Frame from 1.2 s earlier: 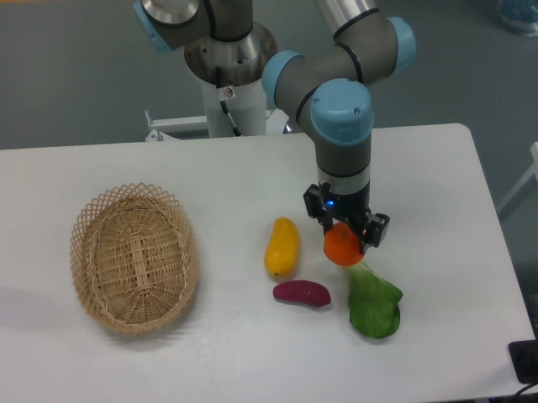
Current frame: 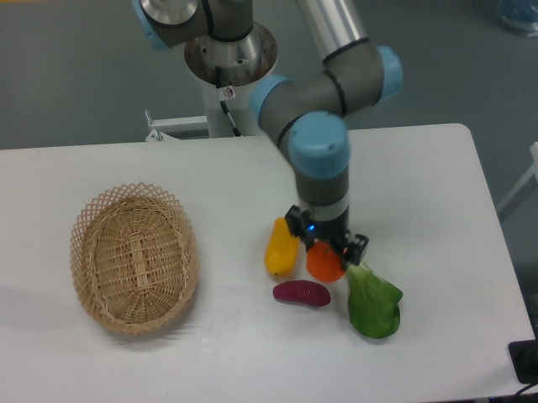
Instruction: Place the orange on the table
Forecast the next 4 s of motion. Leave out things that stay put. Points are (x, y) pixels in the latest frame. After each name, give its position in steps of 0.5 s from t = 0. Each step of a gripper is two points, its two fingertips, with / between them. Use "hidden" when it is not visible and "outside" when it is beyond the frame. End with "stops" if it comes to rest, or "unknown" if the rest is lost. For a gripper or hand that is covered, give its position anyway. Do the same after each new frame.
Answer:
orange: (325, 262) (293, 288) (265, 307) (262, 318) stops
gripper: (338, 265)/(316, 254) (309, 295)/(287, 285) (274, 312)/(253, 302) (274, 317)/(240, 301) (278, 316)/(237, 297) (306, 302)/(260, 286) (352, 270)/(306, 251) (383, 240)/(339, 217) (406, 220)/(365, 195)

